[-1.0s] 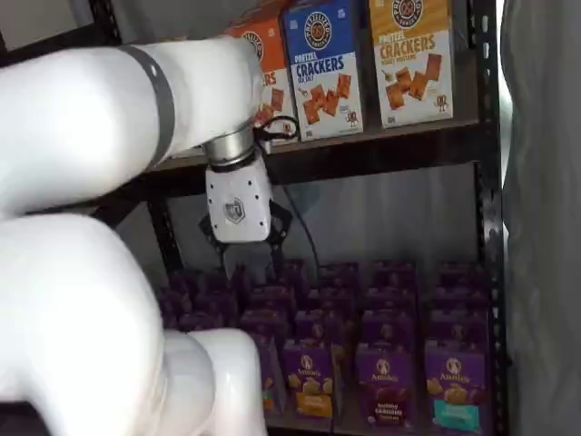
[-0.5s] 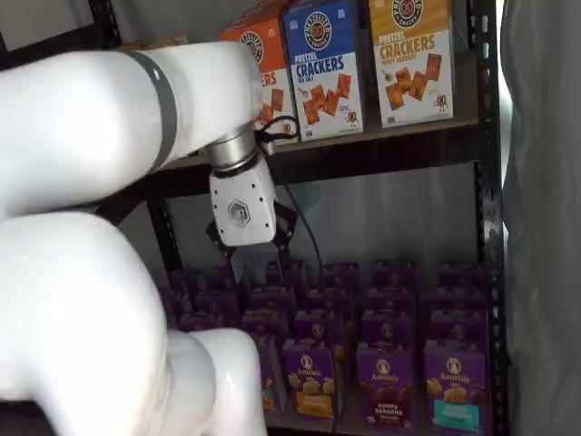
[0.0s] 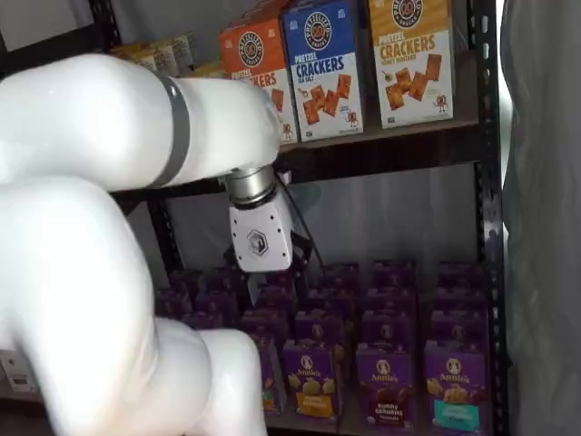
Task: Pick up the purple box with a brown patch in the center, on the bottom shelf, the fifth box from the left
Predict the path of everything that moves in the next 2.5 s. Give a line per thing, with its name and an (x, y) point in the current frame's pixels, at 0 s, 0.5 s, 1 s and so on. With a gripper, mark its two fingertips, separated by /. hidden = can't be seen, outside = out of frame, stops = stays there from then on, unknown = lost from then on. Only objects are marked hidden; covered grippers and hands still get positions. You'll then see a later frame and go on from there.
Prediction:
gripper: (256, 295)/(299, 292) (277, 323)/(319, 321) (296, 341)/(337, 339) (312, 358)/(351, 357) (324, 362)/(362, 361) (336, 358)/(372, 357)

